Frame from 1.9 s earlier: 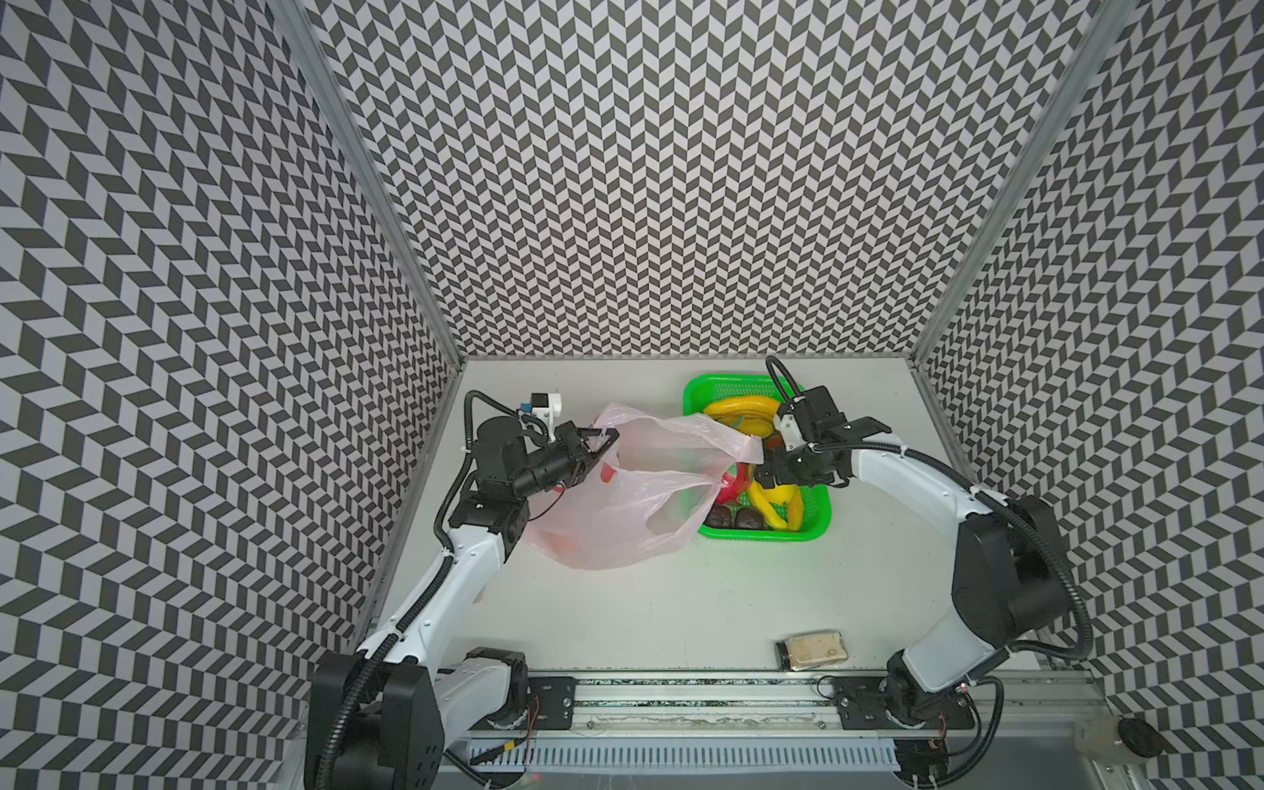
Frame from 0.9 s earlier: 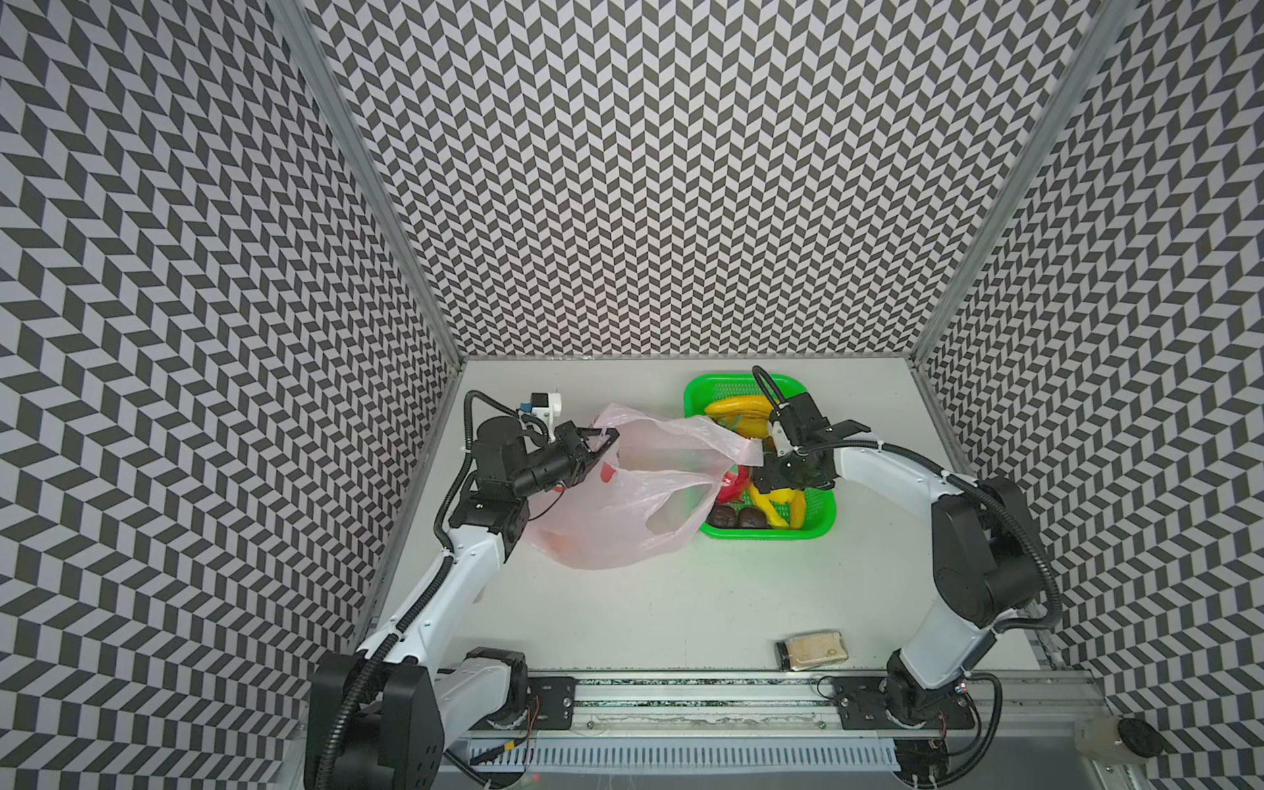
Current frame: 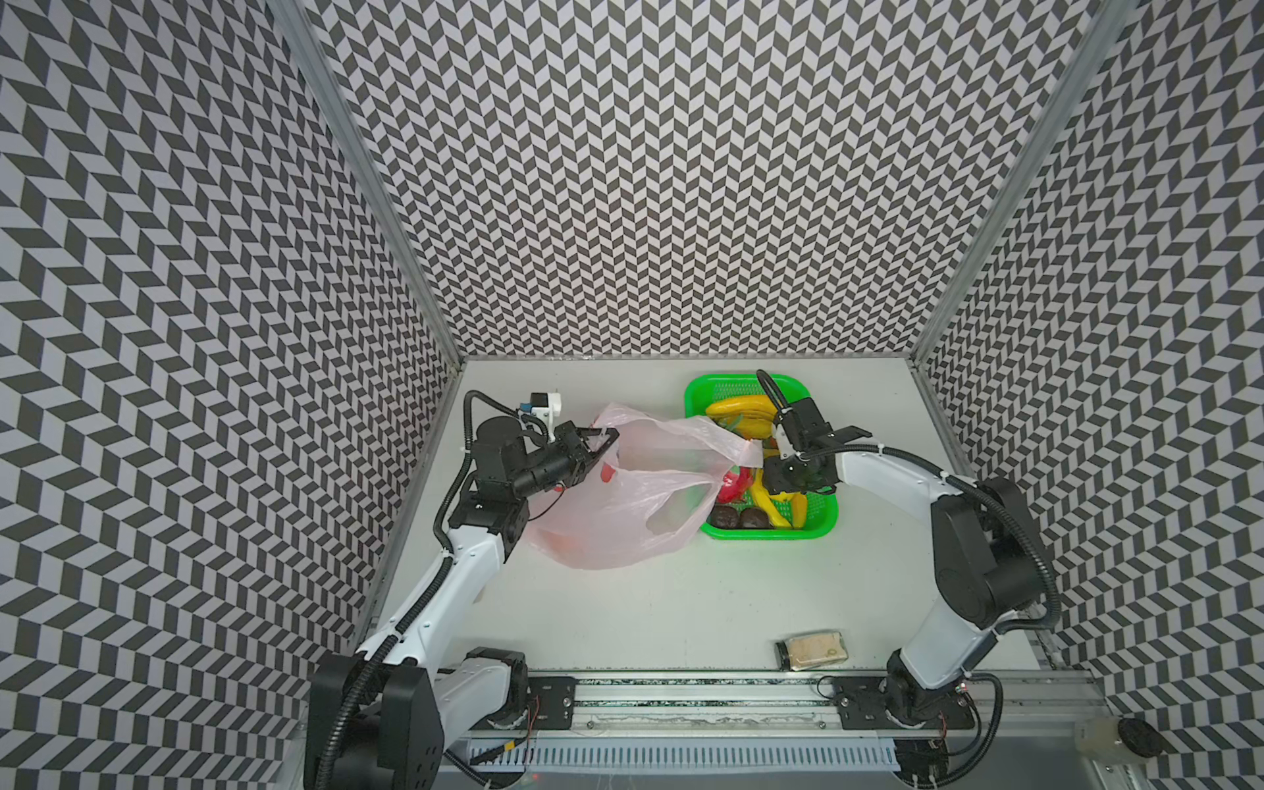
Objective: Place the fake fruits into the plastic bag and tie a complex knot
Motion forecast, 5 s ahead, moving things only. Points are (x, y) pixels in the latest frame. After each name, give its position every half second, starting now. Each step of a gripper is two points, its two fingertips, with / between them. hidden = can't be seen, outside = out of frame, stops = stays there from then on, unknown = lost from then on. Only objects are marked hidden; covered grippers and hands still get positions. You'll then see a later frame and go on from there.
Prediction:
yellow lemon: hidden (800, 452) (762, 486) (705, 468) (676, 480) hidden hidden hidden hidden hidden hidden
robot's right gripper: (766, 482)/(791, 479) (789, 459)/(814, 459) (755, 491)/(773, 489) (698, 479)/(713, 474) (660, 483)/(679, 477) (658, 486)/(683, 478) (662, 480)/(686, 472) (675, 490)/(707, 477) (702, 495)/(738, 481) (746, 475)/(785, 466) (757, 483)/(801, 479)

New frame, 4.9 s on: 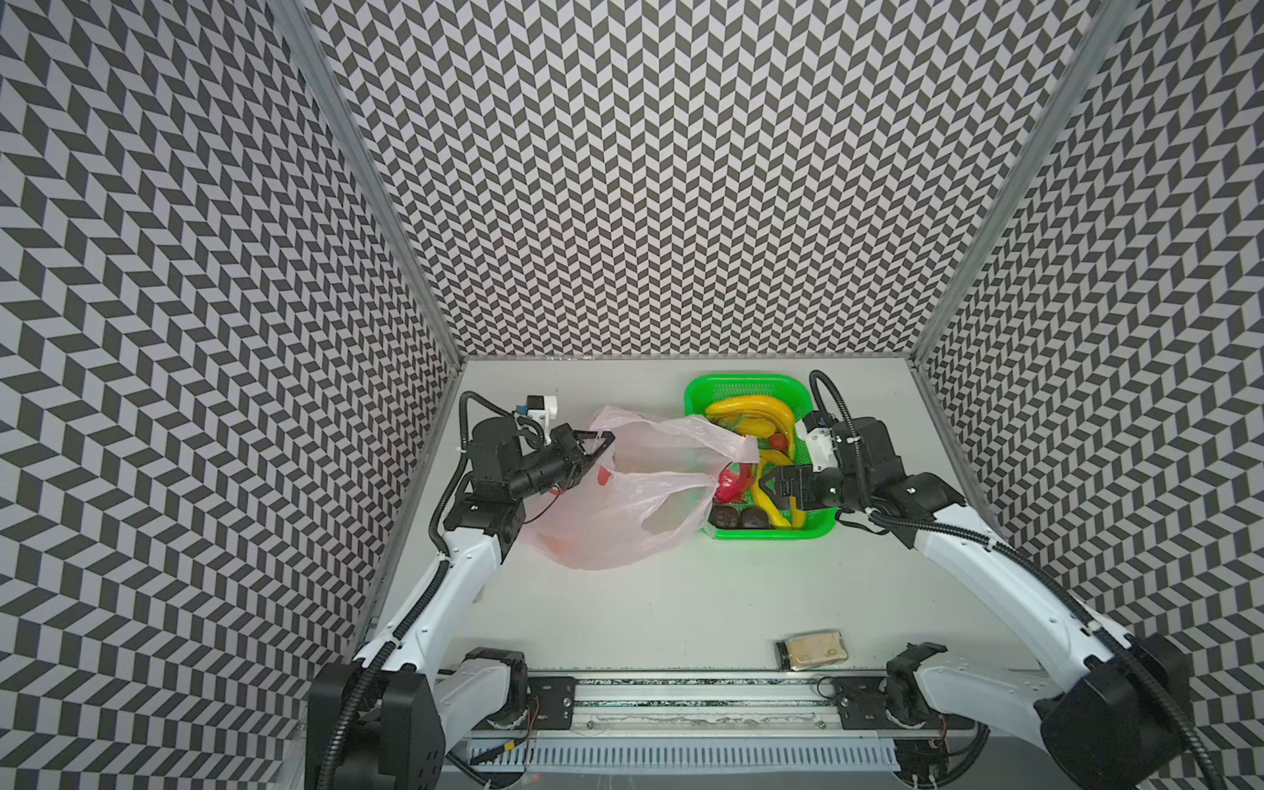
red dragon fruit: (731, 484) (731, 484) (731, 484) (731, 484) (731, 484) (731, 484) (731, 484) (731, 484) (738, 482) (766, 474) (791, 468)
robot's right gripper: (760, 483)/(803, 478) (739, 478)/(776, 484) (725, 461)/(758, 473) (713, 458)/(751, 468) (712, 458)/(748, 466) (721, 453)/(758, 462) (713, 461)/(750, 469) (706, 458)/(744, 465) (713, 459)/(747, 466) (756, 454)/(785, 466) (791, 449)/(816, 458)

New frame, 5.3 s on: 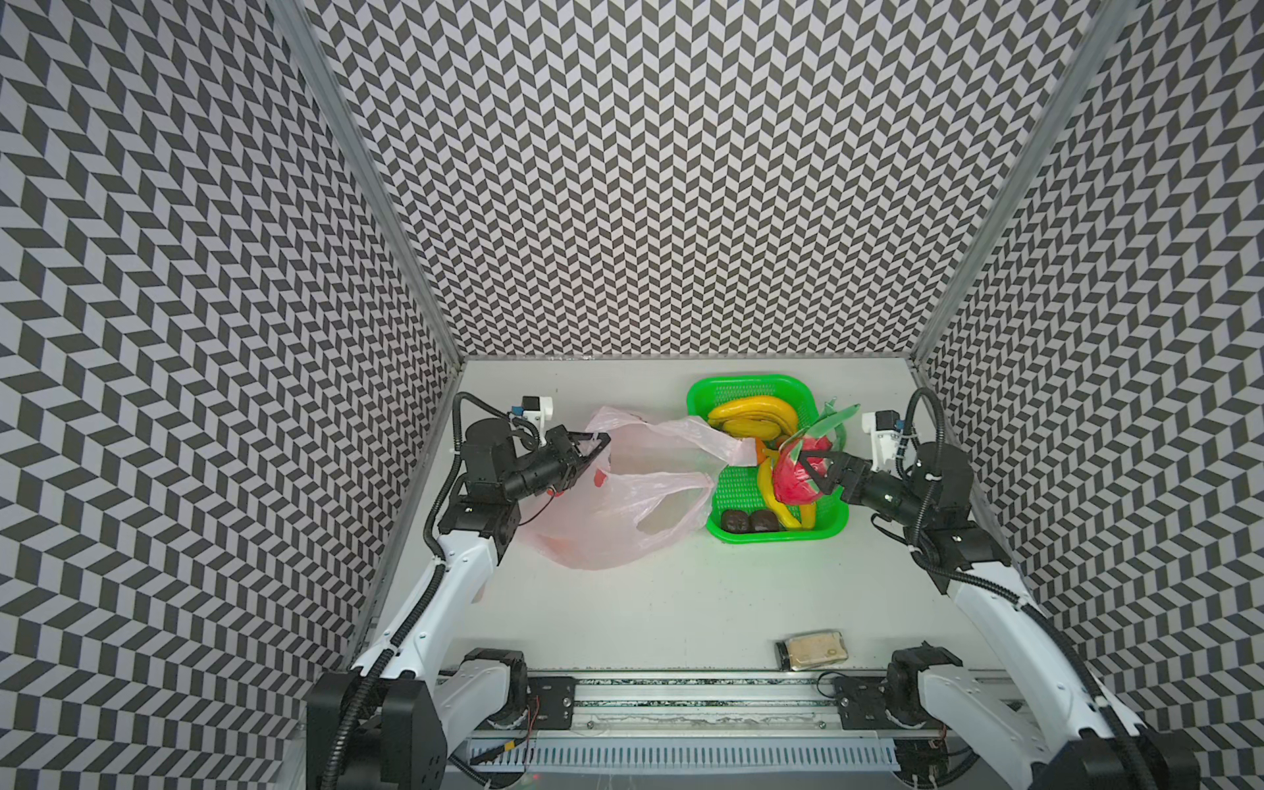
pink plastic bag: (628, 490) (625, 489) (616, 490) (594, 500) (594, 500) (597, 499) (611, 486) (639, 473) stops
yellow lemon: hidden hidden hidden (587, 492) (587, 492) (587, 492) (602, 492) (641, 486) stops
red dragon fruit: (804, 464) (755, 487) (657, 528) (576, 543) (575, 543) (575, 543) (608, 532) (665, 507) (676, 502) stops
robot's left gripper: (608, 438)/(608, 437) (608, 439)/(608, 438) (610, 442)/(610, 441) (611, 444)/(611, 444) (611, 446)/(611, 446) (610, 447)/(611, 446) (605, 439)/(606, 439) (591, 428)/(592, 427) (590, 441)/(597, 434) (590, 429)/(611, 432) (634, 518)/(668, 520)
robot's right gripper: (800, 455)/(823, 460) (789, 468)/(806, 460) (733, 470)/(750, 457) (725, 462)/(745, 449) (688, 563)/(709, 517) (631, 569)/(647, 530) (660, 503)/(661, 501) (724, 402)/(725, 401) (725, 413)/(746, 403) (749, 456)/(784, 443) (706, 507)/(739, 500)

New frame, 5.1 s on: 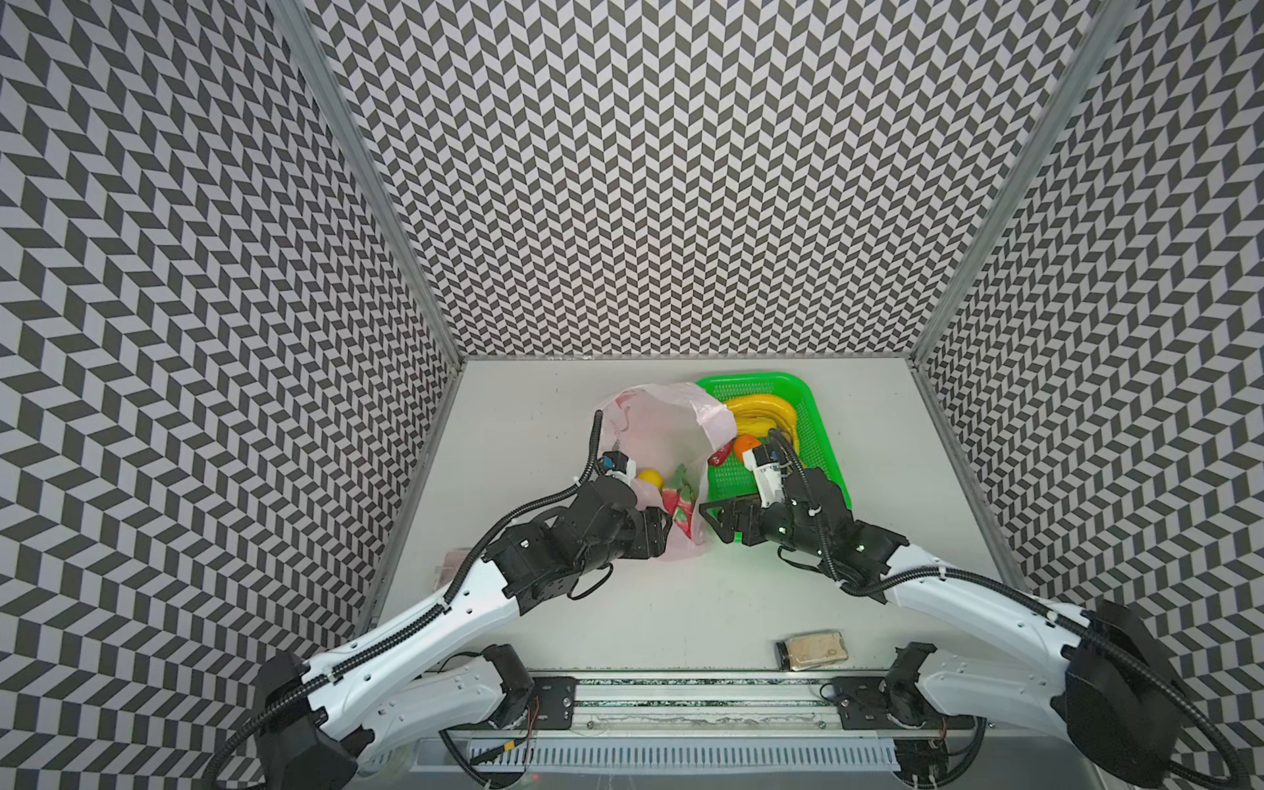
pink plastic bag: (648, 468) (649, 470) (644, 447) (649, 472) (654, 495) (654, 496) (654, 496) (654, 496) (654, 495) (650, 486) (649, 461)
robot's left gripper: (634, 520)/(670, 520) (643, 520)/(654, 518) (635, 484)/(637, 483) (639, 469)/(640, 469) (626, 479)/(649, 481) (566, 445)/(599, 441) (572, 481)/(602, 461) (586, 475)/(612, 458) (601, 471)/(615, 462) (603, 462)/(604, 462) (570, 425)/(571, 425)
robot's right gripper: (700, 508)/(734, 501) (697, 502)/(714, 500) (714, 460)/(716, 460) (723, 450)/(725, 450) (725, 471)/(735, 466) (735, 477)/(750, 458) (701, 492)/(724, 445) (659, 466)/(678, 405) (644, 461)/(656, 414) (651, 429)/(652, 427) (710, 379)/(711, 378)

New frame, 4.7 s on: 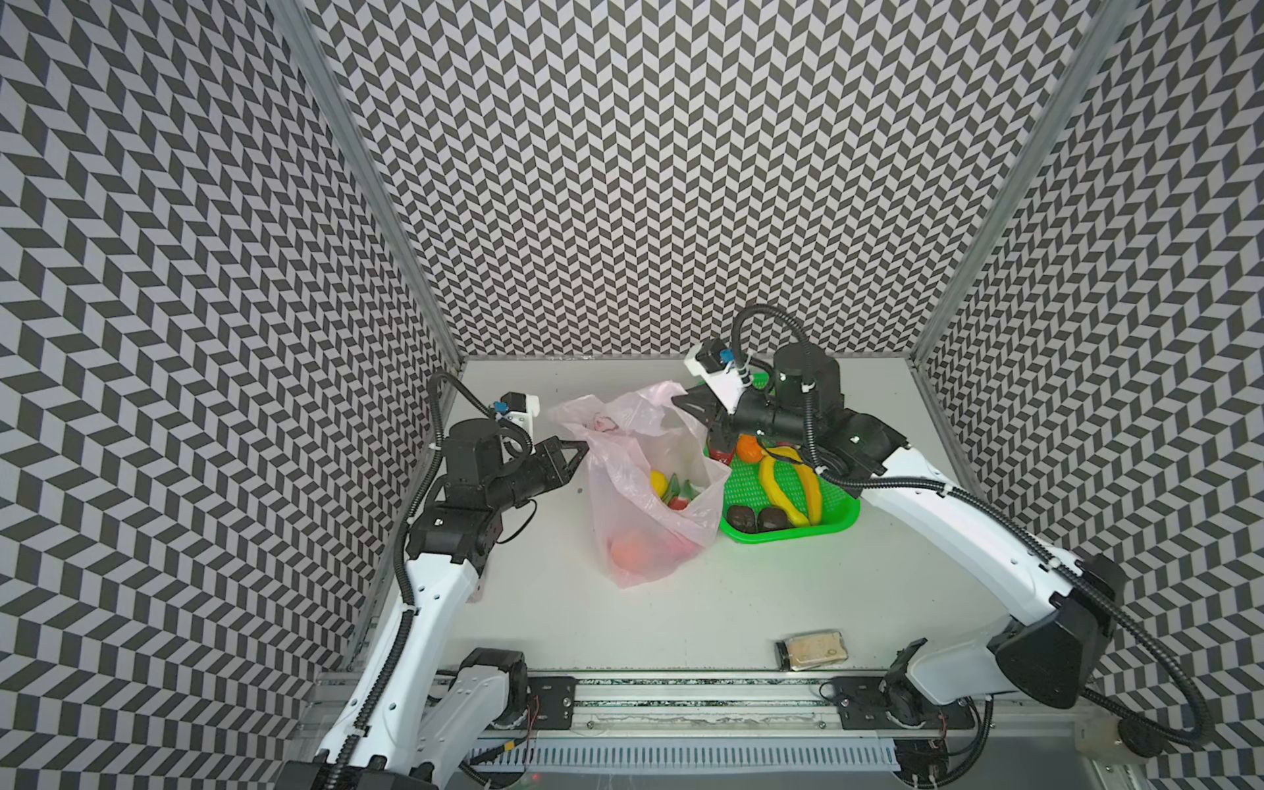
pink plastic bag: (648, 480) (650, 448) (654, 449) (656, 450) (656, 450) (656, 450) (654, 450) (652, 452) (639, 439) (670, 436) (718, 438)
green fruit basket: (774, 456) (776, 456) (776, 456) (776, 456) (776, 456) (776, 456) (776, 456) (776, 456) (776, 456) (799, 450) (829, 443)
red dragon fruit: (677, 506) (664, 504) (664, 504) (664, 504) (664, 504) (664, 504) (662, 504) (655, 502) (638, 487) (666, 481) (712, 480)
robot's left gripper: (586, 446)/(587, 445) (577, 419)/(578, 418) (555, 381)/(576, 381) (655, 432)/(683, 445) (646, 440)/(674, 453) (637, 441)/(664, 453) (628, 434)/(643, 441) (625, 415)/(627, 416) (552, 358)/(554, 359) (572, 353)/(572, 354) (643, 355)/(643, 355)
robot's right gripper: (673, 399)/(674, 397) (739, 369)/(741, 368) (742, 370)/(743, 369) (738, 371)/(739, 371) (738, 375)/(739, 374) (737, 376)/(738, 375) (736, 376)/(738, 375) (734, 374)/(735, 374) (725, 357)/(726, 356) (761, 343)/(762, 343) (837, 336)/(839, 336)

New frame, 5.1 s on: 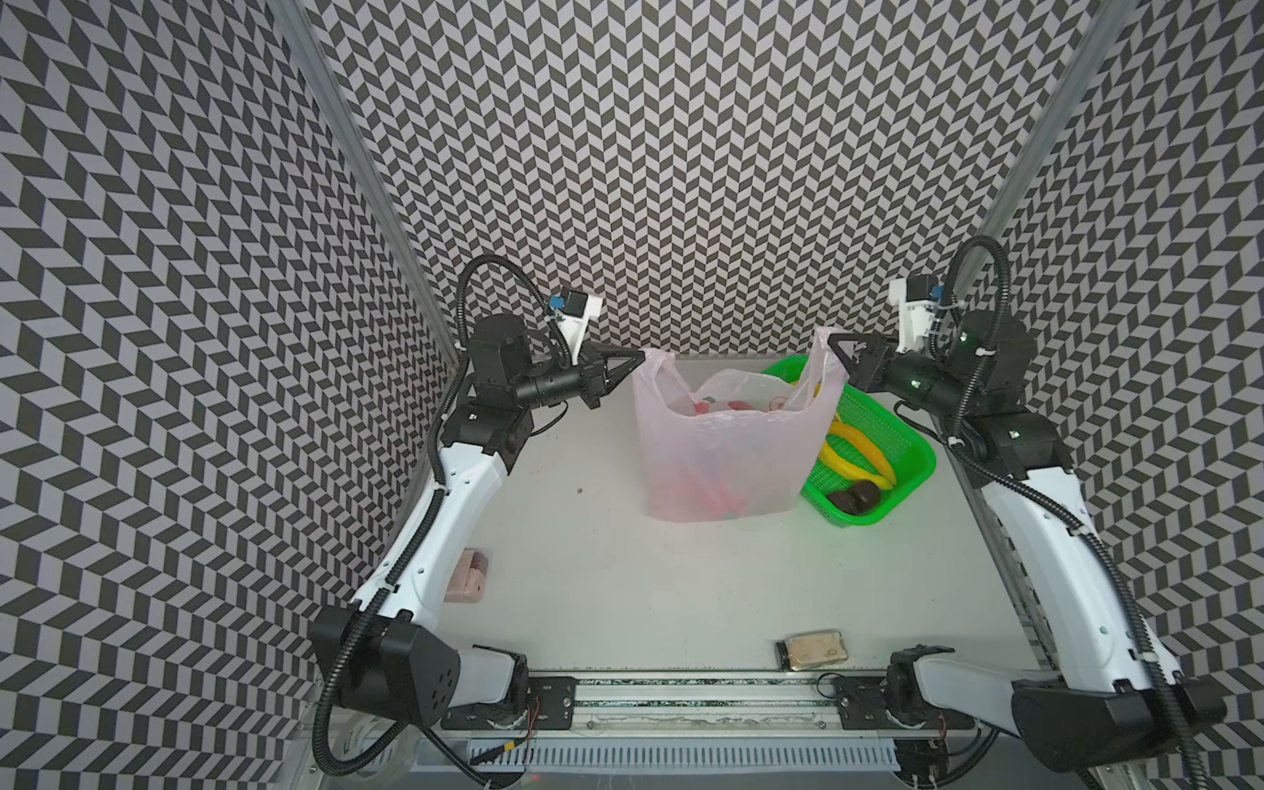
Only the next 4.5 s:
pink plastic bag: (731, 438) (716, 444) (701, 450) (689, 454) (688, 454) (687, 454) (695, 454) (705, 453) stops
red dragon fruit: (725, 480) (712, 482) (699, 484) (689, 486) (687, 486) (685, 486) (690, 486) stops
robot's left gripper: (641, 353)/(642, 354) (634, 374)/(634, 375) (632, 399)/(633, 400) (634, 401)/(634, 401) (634, 402)/(634, 403) (634, 402)/(634, 403) (617, 388)/(627, 401) (618, 383)/(633, 424) (648, 376)/(658, 414) (673, 385)/(674, 398)
robot's right gripper: (830, 338)/(831, 338) (802, 351)/(816, 346) (687, 396)/(694, 379) (638, 396)/(658, 373) (639, 398)/(656, 378) (643, 394)/(645, 392) (652, 378)/(653, 376) (659, 370)/(660, 368) (657, 376)/(658, 374) (658, 381)/(659, 379)

